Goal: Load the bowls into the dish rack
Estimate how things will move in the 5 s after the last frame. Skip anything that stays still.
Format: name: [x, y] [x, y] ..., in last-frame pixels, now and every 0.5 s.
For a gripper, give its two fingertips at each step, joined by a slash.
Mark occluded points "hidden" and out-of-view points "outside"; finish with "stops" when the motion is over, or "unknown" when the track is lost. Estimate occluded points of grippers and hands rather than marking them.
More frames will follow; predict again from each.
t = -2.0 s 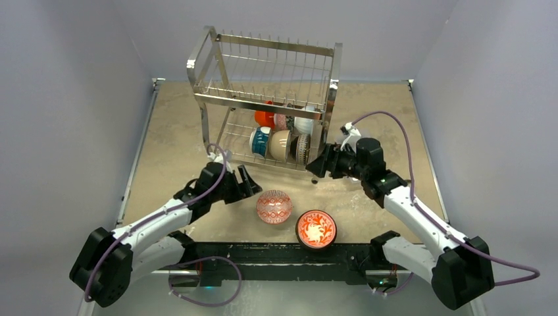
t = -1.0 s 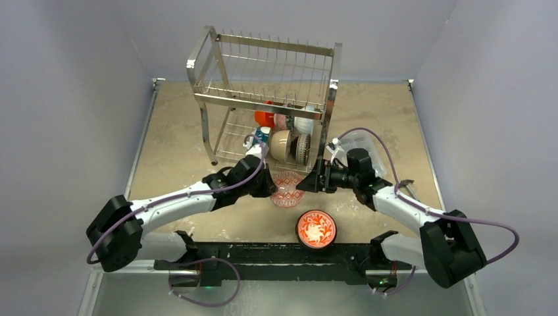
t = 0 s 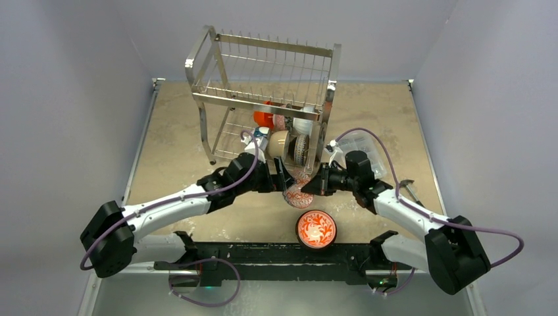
robot's left gripper: [274, 181]/[295, 180] [276, 186]/[290, 183] [288, 199]/[300, 197] [291, 195]/[300, 193] [291, 195]/[300, 193] [291, 192]/[302, 190] [288, 193]/[291, 192] [286, 192]/[294, 191] [284, 191]/[296, 190] [290, 189]/[299, 187] [291, 188]/[298, 186]

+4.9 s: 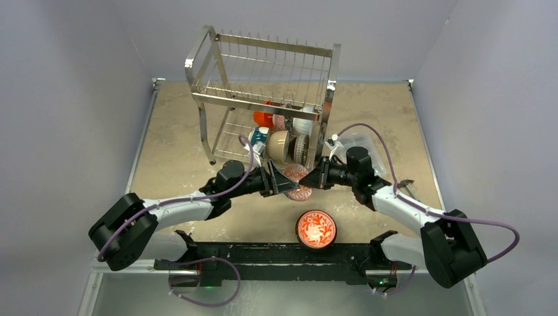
red and blue patterned bowl: [297, 182] [297, 182] [297, 182] [294, 182] [280, 171] [252, 145] [234, 130] [230, 135] hidden hidden hidden
robot's left gripper: [291, 188]/[299, 186] [290, 189]/[298, 186] [290, 188]/[297, 185] [285, 188]/[294, 185] [275, 176]/[282, 172] [243, 155]/[249, 149] [228, 138]/[237, 132] [220, 139]/[232, 135] [219, 145]/[234, 143] [219, 142]/[236, 142] [228, 140]/[244, 142]

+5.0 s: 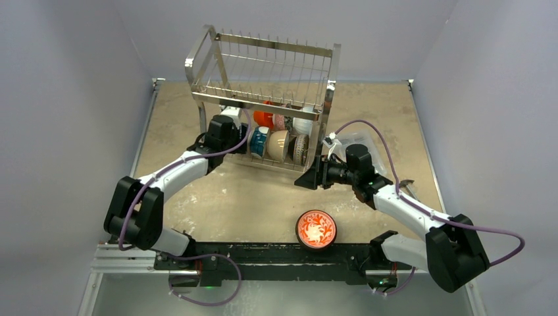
orange floral bowl: [316, 229] [316, 229] [316, 229] [316, 229] [316, 229] [315, 229] [310, 229] [300, 227] stops
dark bowl with white interior: [316, 230] [316, 230] [316, 230] [316, 230] [316, 230] [315, 230] [310, 229] [300, 228] stops
robot's left gripper: [229, 140]/[245, 142] [229, 140]/[245, 142] [224, 138]/[244, 140] [217, 149]/[241, 150] [228, 170]/[251, 172] [255, 186]/[275, 191] [271, 195]/[291, 203] [269, 199]/[289, 210] [279, 212]/[290, 221] [289, 210]/[290, 211] [287, 206]/[288, 207]
robot's right gripper: [295, 182]/[303, 180] [295, 182]/[303, 180] [295, 182]/[303, 181] [300, 185]/[310, 183] [315, 193]/[329, 194] [321, 218]/[339, 221] [311, 224]/[322, 226] [291, 209]/[307, 210] [296, 203]/[312, 202] [304, 207]/[321, 206] [305, 209]/[317, 206]

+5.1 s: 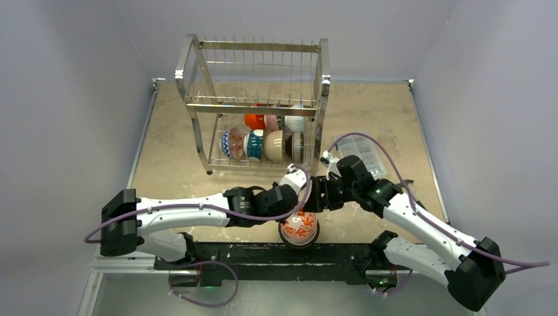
orange floral bowl: [299, 223] [296, 202] [296, 190] [296, 186] [299, 184] [296, 182] stops
robot's left gripper: [287, 205]/[288, 206] [282, 190]/[284, 190] [283, 180]/[284, 180] [265, 173]/[287, 177] [275, 180]/[288, 181] [283, 182]/[293, 183] [285, 183]/[294, 183] [289, 184]/[296, 184] stops
robot's right gripper: [304, 208]/[316, 206] [303, 205]/[313, 202] [305, 192]/[305, 192] [303, 188]/[304, 187] [304, 184]/[305, 184] [298, 182]/[299, 182] stops

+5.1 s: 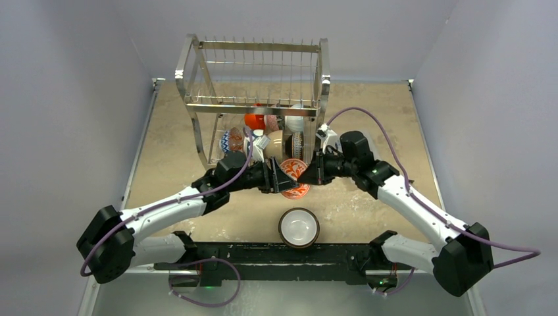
orange floral bowl: [294, 179] [291, 179] [288, 178] [292, 177] [292, 176] [289, 170] [286, 164] [287, 159] [290, 159] stops
robot's left gripper: [291, 184]/[299, 184] [290, 184]/[297, 184] [285, 183]/[293, 184] [281, 180]/[293, 181] [286, 181]/[295, 181] [282, 181]/[291, 181] [276, 175]/[287, 174] [278, 161]/[290, 160] [282, 155]/[293, 155] [283, 158]/[291, 156] [289, 167]/[301, 164]
robot's right gripper: [299, 179]/[300, 178] [295, 178]/[302, 176] [297, 174]/[299, 173] [301, 172]/[301, 172] [301, 173]/[302, 172] [297, 172]/[306, 169] [298, 166]/[314, 161] [303, 157]/[320, 154] [305, 156]/[323, 152] [303, 157]/[319, 152] [305, 161]/[305, 161]

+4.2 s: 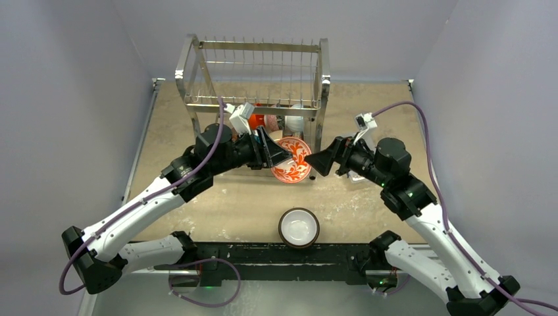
orange floral bowl: [291, 160] [292, 158] [293, 156] [294, 154] [296, 152] [297, 150] [300, 137] [308, 104] [298, 70] [278, 56] [277, 61]
robot's left gripper: [282, 155]/[291, 154] [286, 162]/[293, 160] [292, 173]/[303, 168] [297, 175]/[304, 171] [296, 177]/[303, 172] [290, 174]/[298, 169] [296, 147]/[303, 142] [309, 121]/[315, 116] [289, 64]/[293, 55] [269, 54]/[282, 50] [260, 58]/[277, 65]
robot's right gripper: [306, 156]/[324, 151] [301, 159]/[309, 157] [305, 161]/[306, 161] [305, 161]/[305, 161] [299, 163]/[309, 160] [311, 148]/[330, 145] [323, 143]/[344, 144] [317, 146]/[338, 147] [316, 147]/[337, 148] stops

